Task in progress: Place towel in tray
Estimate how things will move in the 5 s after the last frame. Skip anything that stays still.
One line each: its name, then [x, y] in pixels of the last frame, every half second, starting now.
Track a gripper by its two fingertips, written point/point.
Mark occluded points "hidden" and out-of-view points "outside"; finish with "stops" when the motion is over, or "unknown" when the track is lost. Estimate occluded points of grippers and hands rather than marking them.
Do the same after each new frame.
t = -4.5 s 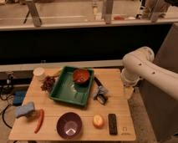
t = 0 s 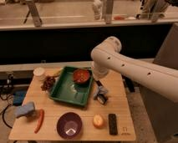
robot's right gripper: [96, 79]/[95, 78] [99, 84]/[92, 77] [106, 90]/[95, 76] [102, 91]/[92, 77] [100, 92]/[89, 79] [102, 96]/[92, 83] [104, 96]/[94, 84] [101, 93]/[92, 82] [96, 87]/[91, 82] [100, 93]/[90, 82] [101, 95]/[89, 83]

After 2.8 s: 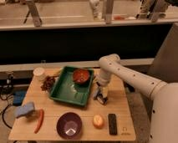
small blue-gray towel: [100, 91] [100, 91] [100, 91] [100, 91] [100, 91] [100, 91] [99, 91] [97, 90] [95, 90] [94, 89] [92, 88]
robot's right gripper: [103, 97]/[93, 83] [101, 94]/[92, 83] [98, 88]/[92, 82] [99, 90]/[92, 82] [101, 95]/[89, 83] [101, 95]/[90, 83] [102, 93]/[95, 85] [99, 92]/[98, 90] [97, 86]/[96, 85] [92, 85]/[91, 84] [90, 84]/[90, 84]

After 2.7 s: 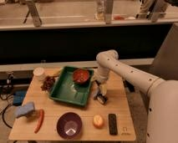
small blue-gray towel: [100, 91] [98, 91] [96, 90] [95, 89] [93, 89] [91, 88] [89, 87] [87, 87] [85, 86] [84, 85] [82, 85]
robot's right gripper: [102, 95]/[91, 82] [101, 93]/[97, 88] [97, 89]/[97, 88] [95, 86]/[94, 85] [92, 84]/[92, 83] [90, 84]/[89, 84] [88, 83]/[87, 83] [86, 83]/[85, 82] [85, 82]/[84, 81] [84, 82]/[83, 81] [83, 81]/[82, 80]

